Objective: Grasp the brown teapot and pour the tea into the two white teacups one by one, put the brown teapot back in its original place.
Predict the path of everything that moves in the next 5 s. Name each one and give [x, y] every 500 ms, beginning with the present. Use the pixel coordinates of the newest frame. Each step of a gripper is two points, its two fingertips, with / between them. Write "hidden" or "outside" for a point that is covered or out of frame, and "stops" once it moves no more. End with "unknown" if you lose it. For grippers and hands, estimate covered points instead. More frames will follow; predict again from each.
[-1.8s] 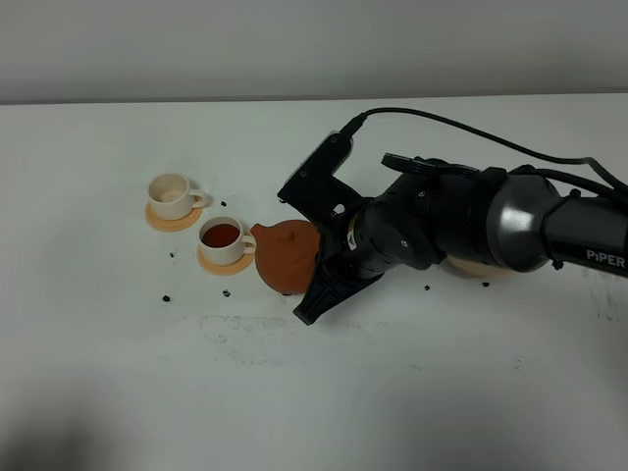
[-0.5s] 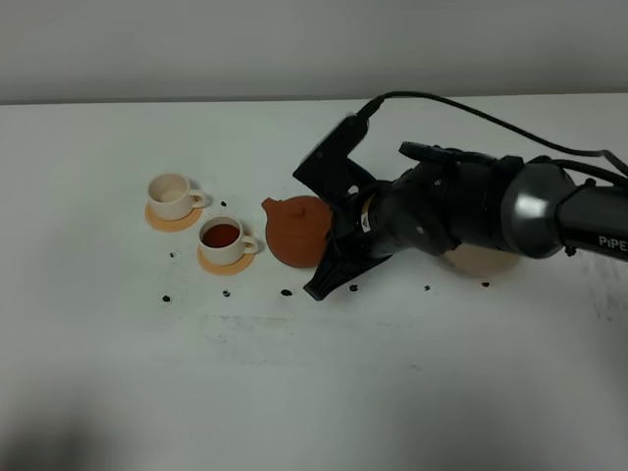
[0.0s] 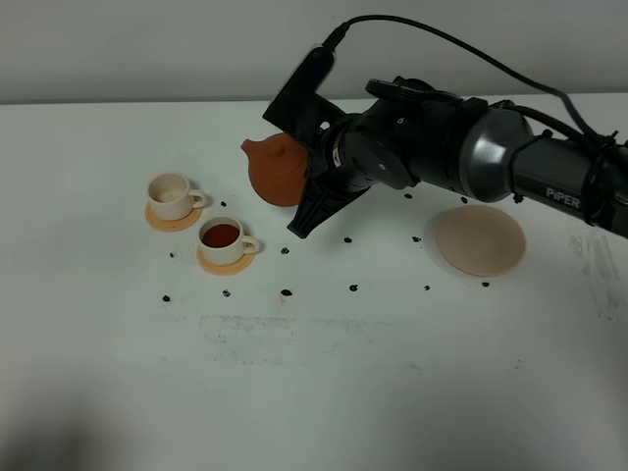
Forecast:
brown clay teapot: [282, 170] [250, 143] [226, 166] [222, 162] [217, 156] [211, 147] [205, 138] [209, 135] [212, 136] stops
black robot gripper: [315, 182]/[321, 173] [284, 152]/[289, 143] [264, 170]/[266, 160] [261, 164]/[262, 154] [257, 158]/[256, 148] [251, 149]/[249, 140] [245, 141]/[241, 132] [249, 138]/[245, 128] [251, 139]/[247, 129] [250, 142]/[246, 133] [250, 143]/[245, 134]

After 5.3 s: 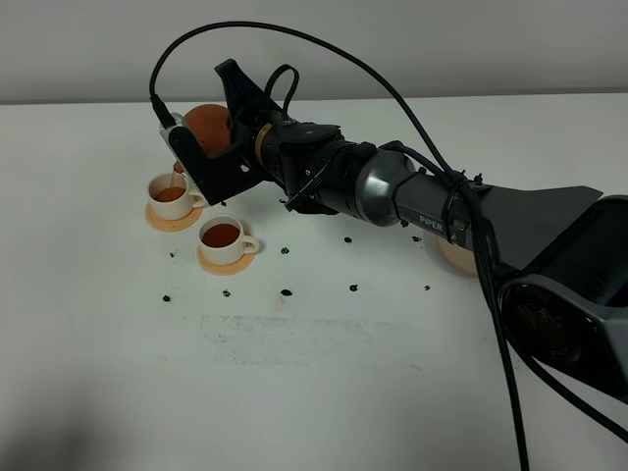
brown clay teapot: [211, 140] [211, 139] [211, 137] [210, 136] [208, 135] [205, 135] [205, 134] [229, 133] [252, 132] [264, 175] [290, 154]
black robot gripper: [249, 142]/[244, 133] [249, 141]/[244, 132] [249, 139]/[243, 130] [248, 138]/[242, 130] [246, 137]/[240, 129] [244, 137]/[238, 129] [244, 137]/[239, 129] [266, 138]/[265, 130] [289, 140]/[292, 130] [292, 188]/[299, 180] [317, 169]/[324, 161]

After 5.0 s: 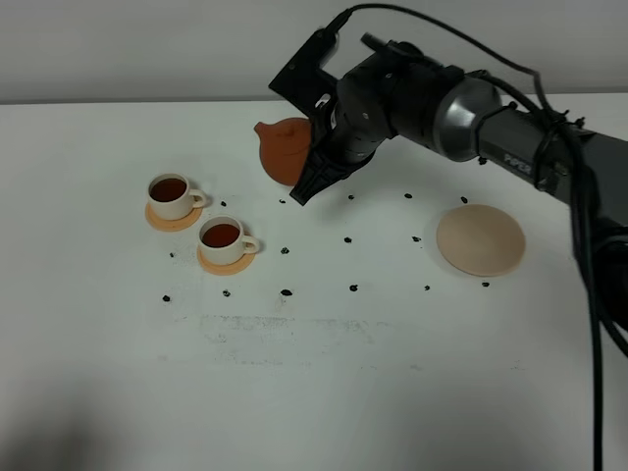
brown clay teapot: [292, 152] [403, 166] [482, 213] [487, 229] stops
black robot gripper: [319, 167]/[326, 159] [427, 193]/[435, 187] [504, 249]/[514, 245] [506, 268]/[516, 264] [505, 264]/[517, 254] [496, 258]/[513, 230] [565, 254]/[579, 208] outside outside outside outside

